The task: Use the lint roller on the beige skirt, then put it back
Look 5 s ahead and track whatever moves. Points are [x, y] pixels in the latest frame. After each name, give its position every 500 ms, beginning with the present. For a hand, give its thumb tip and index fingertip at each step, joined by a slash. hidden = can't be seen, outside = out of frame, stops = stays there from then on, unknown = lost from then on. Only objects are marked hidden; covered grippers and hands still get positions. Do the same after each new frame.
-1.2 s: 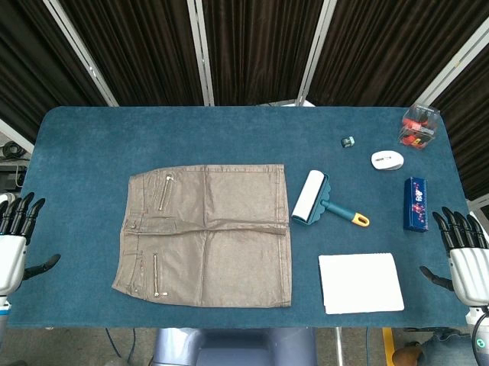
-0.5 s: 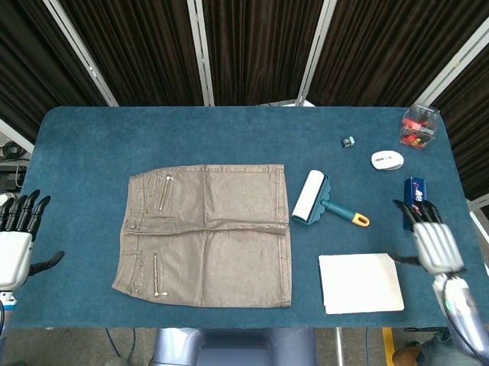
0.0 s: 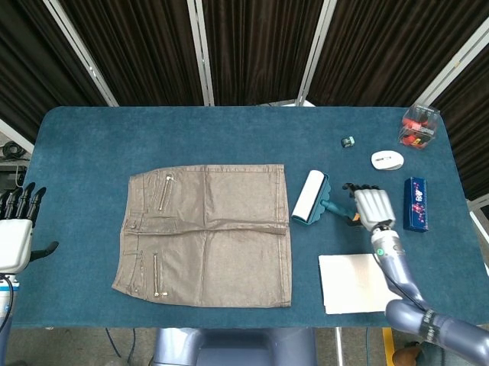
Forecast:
teal lint roller: [322, 201] [322, 201] [322, 201] [322, 200] [326, 197] [310, 202] [266, 218] [248, 236] [274, 225] [274, 222] [252, 229]
right robot hand: [346, 220]/[343, 187] [335, 218]/[335, 186] [336, 214]/[334, 194] [337, 212]/[333, 196] [341, 211]/[337, 194] [326, 213]/[320, 195] [280, 221]/[271, 206] [256, 236]/[249, 224] [283, 228]/[276, 214] [286, 219]/[284, 202] [269, 220]/[271, 204]

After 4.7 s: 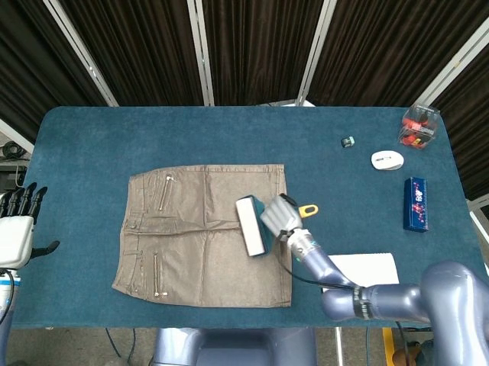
teal lint roller: [265, 223] [243, 233] [257, 229] [270, 225] [255, 234] [238, 244] [269, 230] [308, 214] [328, 206] stops
left robot hand: [60, 242]/[47, 187] [56, 242]/[43, 187] [57, 242]/[44, 187] [59, 243]/[48, 188] [60, 243]/[49, 188] [59, 243]/[48, 188] [60, 244]/[49, 189] [62, 244]/[53, 190] [64, 244]/[54, 191] stops
right robot hand: [280, 216]/[280, 196] [261, 223]/[266, 210] [276, 217]/[282, 207] [289, 213]/[295, 203] [275, 222]/[280, 212] [259, 230]/[265, 222] [290, 217]/[296, 209] [332, 204]/[338, 196] [355, 194]/[355, 185] [361, 189]/[341, 172] [370, 220]/[355, 175]

